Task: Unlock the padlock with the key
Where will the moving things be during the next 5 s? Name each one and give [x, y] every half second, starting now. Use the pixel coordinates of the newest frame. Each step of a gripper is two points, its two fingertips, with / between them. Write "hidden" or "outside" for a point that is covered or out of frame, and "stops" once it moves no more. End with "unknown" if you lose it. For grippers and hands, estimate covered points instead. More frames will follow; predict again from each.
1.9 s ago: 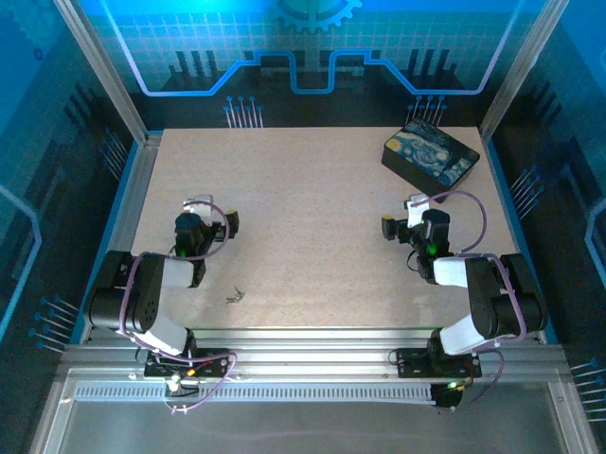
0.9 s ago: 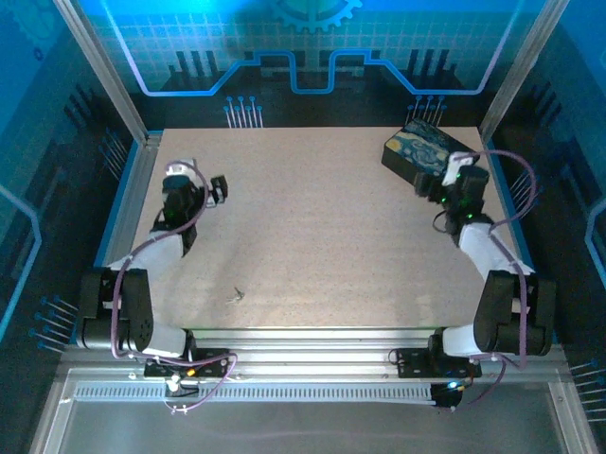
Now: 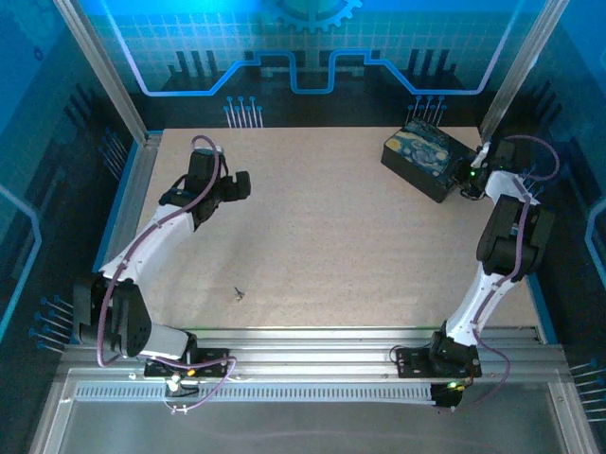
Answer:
Starry Night tin box: [429, 159] [407, 164] [392, 169] [392, 169] [392, 169] [372, 176] [327, 186] [309, 183] [308, 183] [312, 180] [314, 178]
robot's left gripper: [206, 184]/[241, 180] [206, 178]/[240, 174] [210, 185]/[244, 181] [215, 189]/[249, 185] [218, 193]/[252, 190] [219, 195]/[253, 191] [226, 198]/[260, 195] [242, 210]/[272, 203] [260, 188]/[282, 182] [268, 175]/[289, 171] [262, 179]/[285, 176]
robot's right gripper: [446, 173]/[457, 182] [396, 190]/[406, 196] [344, 200]/[362, 203] [408, 161]/[430, 166] [411, 169]/[428, 174] [389, 181]/[401, 186] [335, 204]/[347, 208] [293, 206]/[307, 208] [326, 193]/[340, 195] [344, 209]/[359, 211] [338, 216]/[353, 217]

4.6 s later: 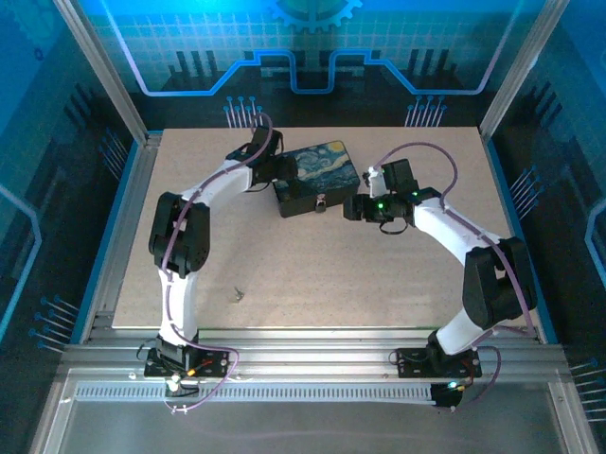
small keys on a ring: [237, 296] [237, 296] [237, 296] [237, 296] [237, 296] [258, 286] [275, 278] stops
robot's left gripper: [269, 173]/[291, 170] [254, 185]/[277, 182] [226, 270]/[243, 265] [226, 302]/[240, 296] [239, 299]/[248, 295] [272, 275]/[282, 272] [274, 258]/[287, 253] [237, 257]/[250, 249] [238, 263]/[250, 255] [239, 263]/[251, 256] [260, 278]/[271, 271]
robot's right gripper: [345, 211]/[360, 213] [335, 220]/[350, 220] [333, 241]/[348, 240] [334, 245]/[349, 244] [333, 245]/[347, 244] [333, 245]/[348, 244] [329, 245]/[343, 245] [286, 264]/[298, 263] [272, 277]/[283, 275] [280, 277]/[284, 276] [285, 273]/[286, 272]

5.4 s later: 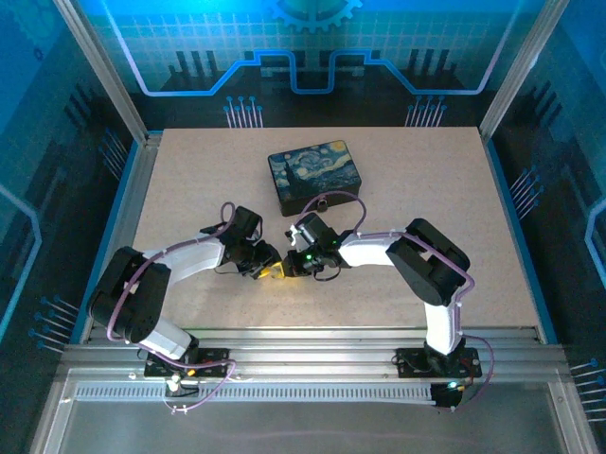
small keys on a ring: [276, 273] [277, 273] [281, 275] [292, 249] [300, 245] [302, 243] [305, 246] stops
robot's left gripper: [269, 270]/[278, 264] [272, 270]/[276, 267] [274, 262]/[274, 262] [286, 241]/[286, 241] [297, 235]/[297, 235] [300, 233]/[300, 233] [295, 232]/[301, 229] [297, 239]/[303, 236] [303, 246]/[307, 245] stops
robot's right gripper: [285, 272]/[286, 271] [285, 271]/[286, 271] [288, 271]/[295, 270] [296, 250]/[304, 248] [302, 247]/[307, 246] [301, 243]/[304, 242] [306, 245]/[306, 245] [311, 253]/[311, 253] stops

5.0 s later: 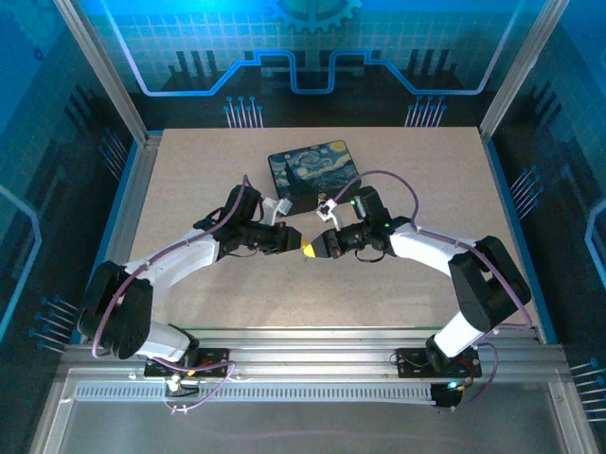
small keys on a ring: [306, 248] [306, 247] [307, 246] [308, 244] [309, 243] [310, 243] [313, 241] [322, 250] [319, 248] stops
robot's left gripper: [303, 245]/[306, 245] [303, 244]/[303, 244] [303, 240]/[303, 240] [305, 240]/[305, 240] [306, 240]/[306, 239] [306, 240]/[306, 240] [303, 244]/[307, 240] [298, 230]/[304, 226] [311, 236]/[316, 235] [314, 238]/[318, 237] [316, 240]/[316, 240]
robot's right gripper: [307, 251]/[307, 251] [310, 252]/[316, 248] [314, 259]/[321, 248] [309, 245]/[314, 237] [308, 248]/[312, 239] [312, 243]/[315, 237] [316, 239]/[317, 238] [326, 252]/[326, 251] [322, 249]/[322, 248] stops

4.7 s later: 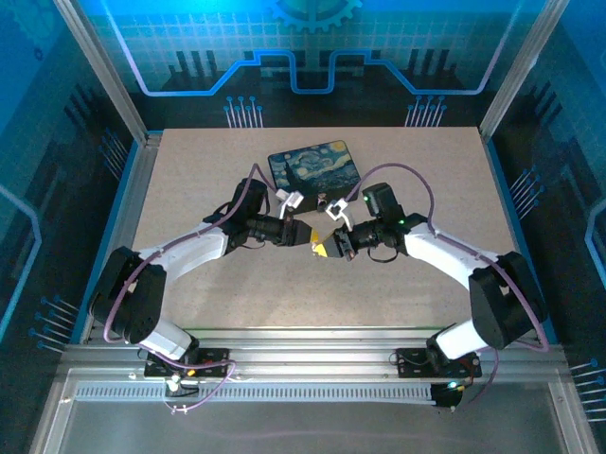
small keys on a ring: [315, 247] [315, 250] [316, 231] [313, 228] [311, 226] [311, 223] [319, 226] [351, 230] [359, 230] stops
robot's left gripper: [315, 239]/[318, 239] [315, 239]/[315, 239] [316, 226]/[316, 226] [314, 221]/[314, 221] [310, 217]/[310, 217] [310, 214]/[310, 214] [302, 222]/[310, 216] [309, 216]/[324, 210] [313, 209]/[331, 205] [311, 211]/[327, 207] [309, 209]/[324, 206]
robot's right gripper: [318, 249]/[318, 249] [319, 246]/[321, 244] [326, 229]/[331, 228] [316, 228]/[319, 230] [311, 225]/[312, 227] [311, 222]/[311, 222] [323, 225]/[323, 225] [355, 227]/[355, 227] [366, 232]/[366, 232] [362, 228]/[362, 228] [361, 227]/[361, 228]

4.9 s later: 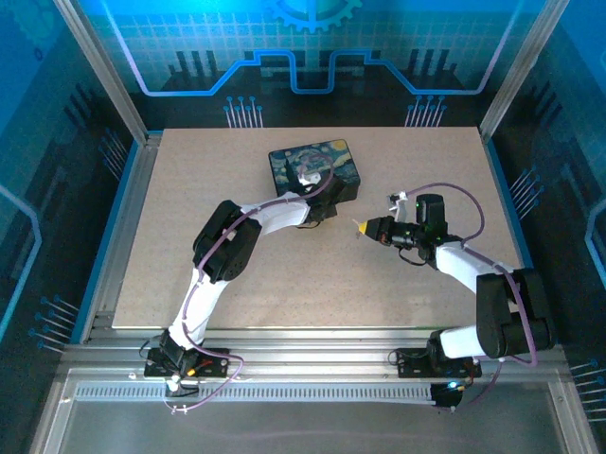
Starry Night tin box: [314, 176] [313, 175] [313, 173] [313, 173] [312, 182] [318, 202] [309, 212] [302, 219] [301, 216] stops
small keys on a ring: [358, 228] [358, 228] [358, 228] [358, 228] [359, 238] [355, 242] [346, 236] [339, 231] stops
small metal padlock: hidden hidden hidden hidden hidden [322, 218] [316, 218] [310, 216] [309, 208] [307, 200] [303, 200]
robot's left gripper: [310, 210]/[324, 206] [312, 205]/[324, 202] [312, 204]/[325, 202] [313, 204]/[322, 203] [311, 213]/[319, 211] [321, 220]/[328, 216] [315, 227]/[321, 219] [314, 221]/[318, 213] [314, 206]/[314, 206] [296, 183]/[309, 183] [303, 183]/[307, 203]
robot's right gripper: [361, 227]/[361, 228] [361, 228]/[361, 228] [361, 228]/[361, 228] [361, 228]/[361, 228] [363, 239]/[363, 239] [359, 242]/[359, 242] [355, 238]/[355, 238] [342, 230]/[342, 230] [336, 228]/[336, 228] [339, 229]/[340, 229] [341, 233]/[341, 233]

